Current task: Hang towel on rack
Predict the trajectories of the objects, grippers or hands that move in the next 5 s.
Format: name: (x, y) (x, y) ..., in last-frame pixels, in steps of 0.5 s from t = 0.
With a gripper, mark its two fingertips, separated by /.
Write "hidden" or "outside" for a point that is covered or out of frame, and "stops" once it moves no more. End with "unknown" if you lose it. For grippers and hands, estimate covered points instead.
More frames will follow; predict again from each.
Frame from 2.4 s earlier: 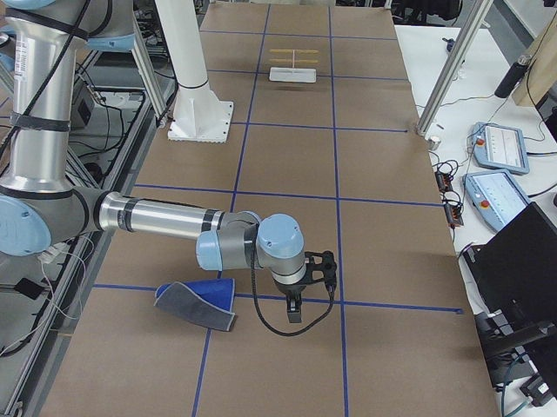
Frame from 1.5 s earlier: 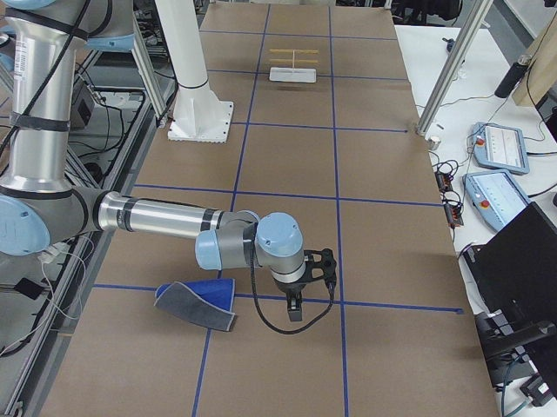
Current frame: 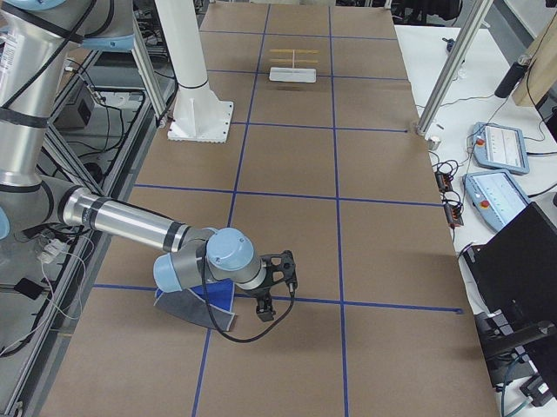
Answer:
grey and blue towel: (199, 303) (199, 303) (199, 303) (199, 303) (199, 303) (201, 299) (205, 294) (208, 290) (252, 272) (319, 241) (333, 184)
robot's right gripper: (267, 282)/(271, 313) (244, 291)/(245, 322) (234, 305)/(235, 335) (232, 302)/(237, 330) (227, 316)/(231, 340) (235, 312)/(236, 321) (235, 311)/(236, 316) (242, 306)/(242, 307) (286, 275)/(286, 276) (338, 219)/(338, 221) (351, 135)/(352, 136)

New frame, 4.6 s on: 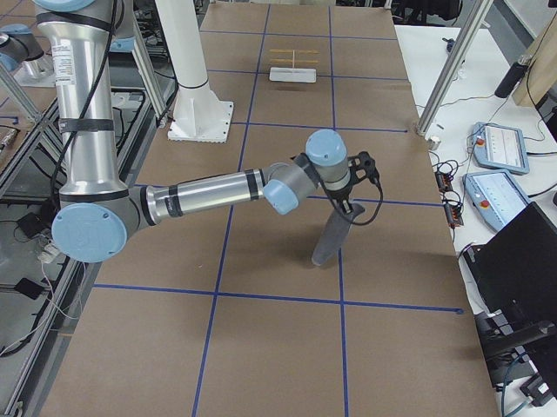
grey and blue towel: (334, 234) (333, 170) (328, 121) (320, 106) (315, 95) stops
robot's left gripper: outside outside (333, 6)/(335, 2) (330, 41)/(340, 36) (323, 56)/(338, 50) (319, 62)/(334, 56) (316, 64)/(331, 58) (313, 67)/(326, 62) (316, 68)/(320, 66) (318, 66)/(318, 66) (320, 64)/(321, 64)
robot's right gripper: (345, 201)/(345, 202) (349, 122)/(350, 123) (332, 91)/(332, 92) (321, 75)/(322, 75) (316, 66)/(317, 66) (315, 62)/(316, 63) (317, 60)/(318, 60) (321, 59)/(321, 59) (322, 60)/(323, 60) (321, 63)/(322, 64) (317, 63)/(325, 76)

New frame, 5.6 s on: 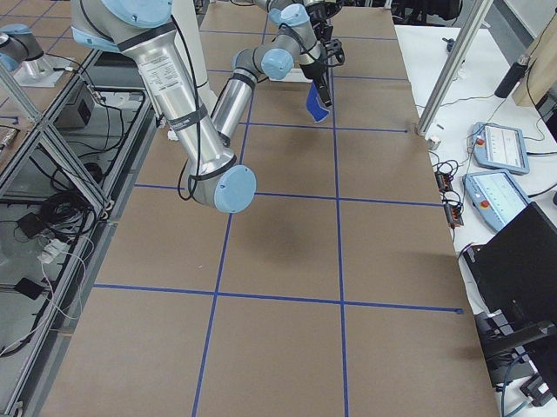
grey and blue towel: (319, 94) hidden hidden hidden (304, 54) (304, 58) stops
robot's left gripper: (325, 56)/(325, 55) (324, 41)/(324, 41) (312, 41)/(312, 41) (309, 34)/(309, 34) (311, 30)/(311, 30) (313, 28)/(312, 29) (321, 18)/(317, 23) (326, 0)/(321, 9) outside/(317, 5) outside/(311, 6) outside/(309, 5)
robot's right gripper: (323, 91)/(329, 106) (329, 133)/(335, 148) (320, 176)/(330, 192) (314, 198)/(324, 218) (312, 214)/(323, 235) (311, 217)/(322, 239) (304, 229)/(312, 253) (301, 235)/(307, 260) (299, 240)/(304, 267) (284, 261)/(285, 290) (282, 265)/(283, 295)

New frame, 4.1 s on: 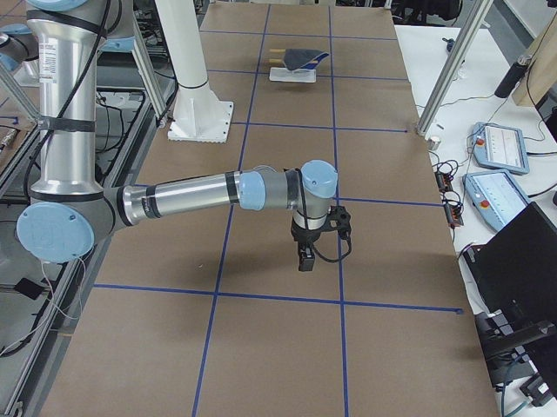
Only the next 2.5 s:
robot's right gripper: (298, 242)/(302, 269) (283, 262)/(284, 291) (282, 265)/(283, 295) stops

